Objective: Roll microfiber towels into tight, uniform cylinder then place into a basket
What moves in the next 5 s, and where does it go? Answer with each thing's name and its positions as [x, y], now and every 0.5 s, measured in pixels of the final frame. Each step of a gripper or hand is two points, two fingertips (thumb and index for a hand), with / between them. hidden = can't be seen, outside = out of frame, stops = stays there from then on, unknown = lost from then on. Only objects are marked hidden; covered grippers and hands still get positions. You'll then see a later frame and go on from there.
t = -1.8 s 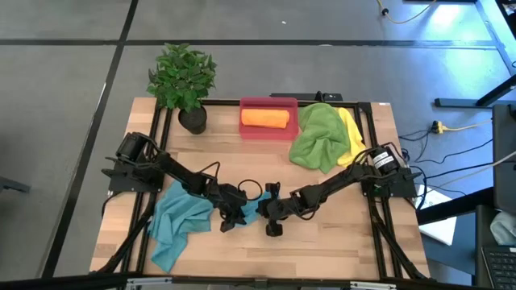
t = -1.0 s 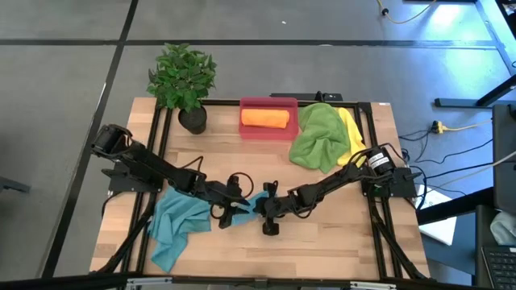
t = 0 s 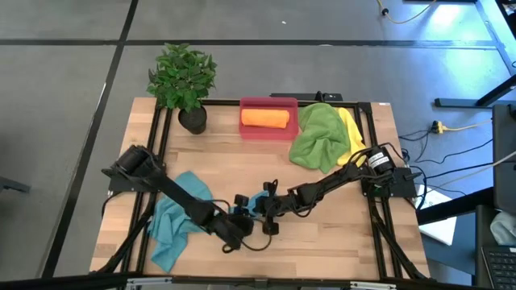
blue microfiber towel: [249, 207] [250, 206] [250, 205] [252, 205] [252, 208] [252, 208] [253, 208] [255, 214] stops
hand on the left: outside outside outside outside outside outside outside outside [211, 27]/[211, 32] [246, 25]/[243, 33] [246, 29]/[242, 36]
robot's left gripper: [255, 217]/[254, 224] [248, 213]/[247, 219] [245, 214]/[245, 214] [245, 217]/[245, 217] [246, 220]/[246, 220] [246, 220]/[246, 220] [246, 221]/[246, 221] [244, 223]/[244, 223] [242, 224]/[242, 224] [243, 222]/[243, 222] [243, 219]/[243, 219]
robot's right gripper: [257, 212]/[257, 212] [256, 212]/[256, 212] [256, 212]/[256, 211] [268, 222]/[267, 219] [272, 225]/[267, 213] [269, 211]/[267, 202] [272, 209]/[272, 207] [275, 220]/[275, 219] stops

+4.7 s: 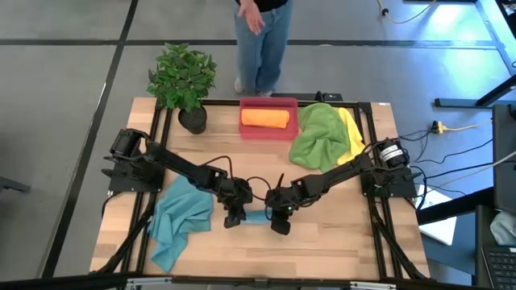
hand on the left: [264, 24]/[260, 33] [234, 32]/[230, 38] [219, 40]/[219, 45] [229, 52]/[241, 61] outside outside [281, 27]/[280, 35] [285, 39]/[283, 47] [264, 29]/[270, 41] [239, 30]/[249, 48] [218, 29]/[228, 47]
hand on the right: outside outside outside outside outside outside [296, 38]/[298, 46] [273, 32]/[270, 43] [284, 28]/[282, 41] [306, 28]/[302, 51] [324, 13]/[325, 41]
robot's left gripper: [243, 221]/[243, 221] [244, 215]/[243, 218] [243, 204]/[242, 211] [251, 217]/[249, 224] [252, 209]/[249, 219] [253, 209]/[250, 220] [251, 214]/[249, 224] [251, 209]/[249, 219] [249, 209]/[246, 219] [247, 210]/[246, 213] [247, 210]/[247, 210]
robot's right gripper: [276, 222]/[276, 221] [277, 218]/[277, 218] [277, 217]/[277, 216] [277, 216]/[277, 215] [277, 216]/[277, 215] [277, 216]/[277, 215] [277, 216]/[277, 215] [277, 216]/[277, 215] [276, 216]/[277, 215] [276, 216]/[277, 215] [280, 205]/[280, 199]

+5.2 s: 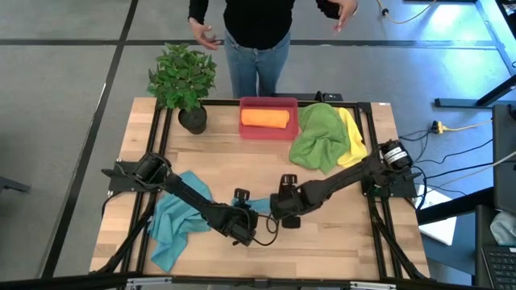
blue microfiber towel: [255, 206] [256, 206] [256, 205] [257, 205] [257, 204] [257, 201] [264, 173] [267, 143] [268, 135] [271, 127] [271, 121]
hand on the left: [211, 28]/[220, 43] [211, 30]/[220, 43] [212, 29]/[220, 43] [219, 28]/[226, 44] [225, 27]/[231, 44] [231, 32]/[237, 58] [243, 30]/[244, 36] [253, 17]/[253, 27] [251, 17]/[257, 23] [255, 16]/[256, 23] [259, 28]/[256, 36]
hand on the right: [331, 2]/[335, 31] [311, 26]/[309, 35] [308, 31]/[299, 43] [300, 33]/[295, 43] [293, 35]/[292, 43] [296, 36]/[293, 43] [299, 34]/[297, 39] [295, 25]/[292, 30] [296, 27]/[293, 39] [303, 15]/[304, 27] [300, 24]/[302, 33]
robot's left gripper: [247, 210]/[247, 210] [247, 210]/[247, 210] [247, 210]/[247, 210] [244, 208]/[243, 213] [237, 204]/[236, 211] [237, 203]/[237, 204] [246, 170]/[245, 170] [248, 141]/[248, 141] [250, 135]/[250, 135] [254, 132]/[254, 132] [254, 119]/[254, 120]
robot's right gripper: [282, 206]/[282, 196] [274, 218]/[272, 205] [274, 211]/[272, 201] [276, 205]/[275, 204] [276, 205]/[276, 204] [277, 205]/[277, 204] [283, 177]/[283, 176] [287, 145]/[287, 143] [288, 138]/[288, 137] [289, 132]/[289, 131] [288, 119]/[288, 118]

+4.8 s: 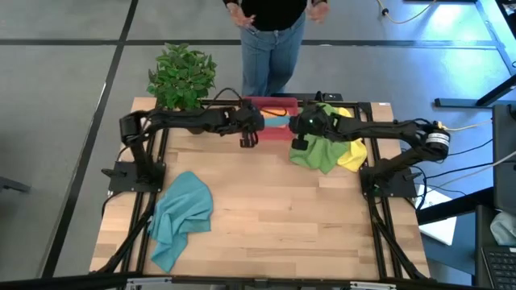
blue microfiber towel: [272, 122] [269, 121] [267, 125] [266, 124] [265, 125] stops
green microfiber towel: [320, 138] [320, 138] [320, 138] [320, 138] [320, 138] [320, 138] [320, 138] [320, 138] [319, 138] [317, 141] [312, 150]
hand on the left: [255, 16]/[252, 24] [265, 45]/[262, 55] [239, 43]/[235, 51] [257, 37]/[253, 46] outside outside outside [237, 13]/[235, 21] [250, 16]/[248, 25] [256, 16]/[254, 27] [248, 7]/[247, 19]
hand on the right: [309, 10]/[311, 21] [286, 44]/[287, 51] [301, 43]/[299, 49] [302, 28]/[295, 35] outside outside outside [305, 10]/[308, 18] [299, 10]/[301, 19] [298, 10]/[299, 20] [304, 3]/[305, 9]
robot's left gripper: [255, 122]/[255, 122] [252, 118]/[252, 119] [251, 124]/[250, 126] [250, 123]/[249, 128] [252, 118]/[249, 127] [248, 116]/[246, 126] [263, 125]/[263, 135] [258, 153]/[259, 163] [255, 168]/[255, 179] [257, 164]/[258, 175] [261, 174]/[261, 184]
robot's right gripper: [290, 121]/[290, 120] [285, 122]/[285, 121] [283, 126]/[283, 125] [286, 124]/[287, 116] [286, 119]/[287, 110] [287, 117]/[289, 109] [293, 120]/[295, 112] [304, 152]/[304, 147] [305, 164]/[307, 158] [303, 165]/[306, 159] [289, 170]/[289, 170]

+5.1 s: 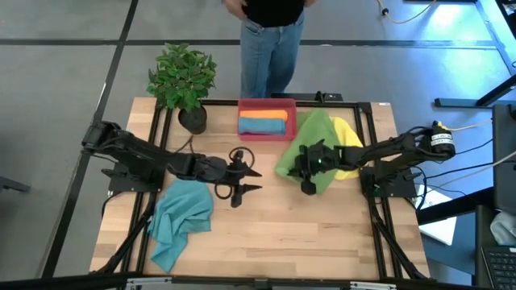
green microfiber towel: [311, 152] [309, 164] [310, 164] [310, 165] [310, 165] [311, 167] [311, 170] [311, 171] [306, 171] [282, 178] [272, 183]
yellow microfiber towel: [343, 148] [341, 154] [339, 155] [339, 156] [339, 156] [338, 157] [336, 162] [335, 163] [333, 164] [328, 165] [327, 165]
hand on the left: [246, 5]/[245, 18] [233, 2]/[233, 7] [211, 2]/[210, 6] [229, 9]/[228, 15] [248, 17]/[246, 23] [263, 22]/[261, 29] [266, 19]/[265, 26] [275, 16]/[273, 23] [293, 2]/[295, 9] outside outside
hand on the right: [306, 2]/[306, 6] outside outside outside outside [308, 23]/[312, 30] outside outside outside outside outside
robot's left gripper: [262, 177]/[262, 187] [279, 186]/[279, 196] [284, 187]/[285, 196] [284, 192]/[285, 200] [285, 198]/[285, 198] [290, 192]/[290, 192] [288, 184]/[288, 184] [287, 181]/[287, 181] [285, 175]/[285, 175] [255, 157]/[255, 157] [223, 189]/[223, 189]
robot's right gripper: [287, 175]/[287, 174] [289, 193]/[289, 192] [288, 199]/[288, 198] [288, 198]/[288, 197] [287, 198]/[287, 197] [301, 206]/[300, 197] [322, 224]/[321, 215] [330, 225]/[329, 216] [331, 201]/[331, 201] [326, 176]/[326, 176] [318, 197]/[318, 197]

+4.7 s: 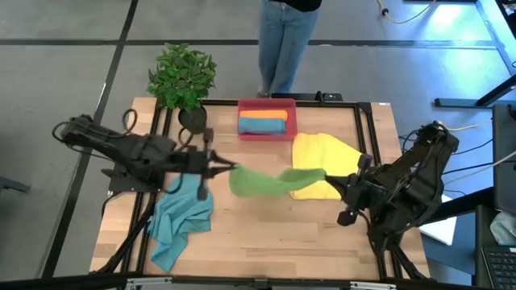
green microfiber towel: [272, 181] [272, 185] [271, 188] [271, 192] [271, 194] [272, 197] [272, 199] [272, 200] [271, 201] [274, 203] [280, 204]
robot's left gripper: [239, 166]/[239, 166] [221, 186]/[221, 186] [228, 158]/[228, 158] [240, 164]/[240, 164] [241, 173]/[241, 173] [242, 159]/[242, 159] [233, 189]/[233, 189] [234, 204]/[234, 206] [243, 197]/[241, 204] [246, 184]/[245, 191] [249, 173]/[249, 179]
robot's right gripper: [325, 177]/[325, 177] [318, 193]/[318, 193] [314, 166]/[314, 166] [317, 157]/[317, 157] [322, 157]/[322, 157] [314, 169]/[314, 169] [299, 220]/[299, 220] [302, 238]/[301, 233] [297, 215]/[299, 207] [311, 210]/[311, 209] [311, 204]/[312, 197]

